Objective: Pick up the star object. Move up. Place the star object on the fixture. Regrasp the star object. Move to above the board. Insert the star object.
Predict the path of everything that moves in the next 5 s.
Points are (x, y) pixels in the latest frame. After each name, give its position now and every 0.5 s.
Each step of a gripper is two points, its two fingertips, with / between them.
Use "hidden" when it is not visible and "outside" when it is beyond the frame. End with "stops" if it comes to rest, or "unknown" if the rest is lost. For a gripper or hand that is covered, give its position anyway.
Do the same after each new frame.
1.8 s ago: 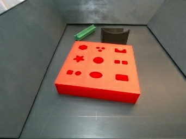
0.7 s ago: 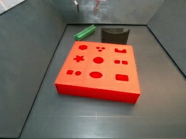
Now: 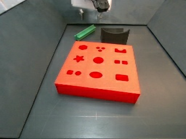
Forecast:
green star-shaped peg: (85, 32) (85, 32) (85, 32) (85, 32) (85, 32) (85, 32) (85, 32) (85, 31) (85, 22) (84, 13) (86, 6)
gripper: (98, 23)/(84, 20) (100, 28)/(87, 26) (99, 31)/(86, 27) (97, 32)/(85, 29) (97, 32)/(85, 29) (94, 32)/(88, 30) (95, 31)/(89, 30) (95, 30)/(89, 29) (95, 23)/(89, 22) (95, 14)/(89, 13) (96, 2)/(89, 1)

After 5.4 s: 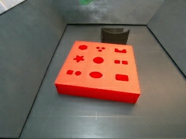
green star-shaped peg: (88, 0) (104, 1) (108, 0) (113, 0) (117, 0) (117, 2) (118, 10) (116, 20) (116, 24) (116, 28) (116, 28)
gripper: outside outside outside (121, 1)/(112, 1) (121, 2)/(112, 2) (120, 4)/(112, 4) (118, 21)/(111, 21) (118, 33)/(110, 33) (122, 36)/(106, 36) (125, 25)/(108, 24) (128, 14)/(110, 14)

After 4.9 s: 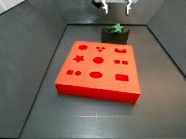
gripper: (127, 16)/(109, 15) (133, 5)/(113, 3) outside outside outside outside outside outside (131, 6)/(110, 5) (128, 20)/(109, 20) (126, 32)/(108, 32)

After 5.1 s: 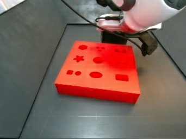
green star-shaped peg: hidden (121, 12) (122, 5) hidden hidden hidden (88, 0) (86, 0) (87, 1) (91, 5) (90, 13)
gripper: (122, 32)/(112, 32) (124, 22)/(116, 22) (129, 5)/(120, 5) outside outside outside outside outside outside outside outside

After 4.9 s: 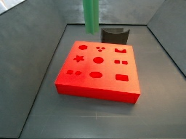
green star-shaped peg: (91, 11) (85, 19) (85, 20) (80, 21) (77, 23) (78, 27) (78, 29) (78, 31) (78, 34) (74, 37) (74, 37)
gripper: outside (89, 8)/(76, 5) (90, 7)/(77, 5) (83, 9)/(70, 6) (80, 12)/(68, 9) (83, 21)/(72, 17) (82, 22)/(72, 19) (82, 29)/(71, 25) (82, 30)/(72, 26) (77, 32)/(68, 28) (77, 33)/(68, 28)

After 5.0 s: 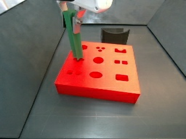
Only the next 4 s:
green star-shaped peg: (74, 37) (76, 37) (77, 38) (76, 38) (75, 39) (76, 43) (78, 48) (77, 51) (78, 53)
gripper: (77, 33)/(68, 28) (78, 33)/(69, 28) (81, 34)/(72, 29) (77, 34)/(69, 30) (77, 35)/(69, 30) (78, 38)/(71, 33) (80, 43)/(73, 38) (79, 49)/(73, 44) (79, 50)/(73, 44)

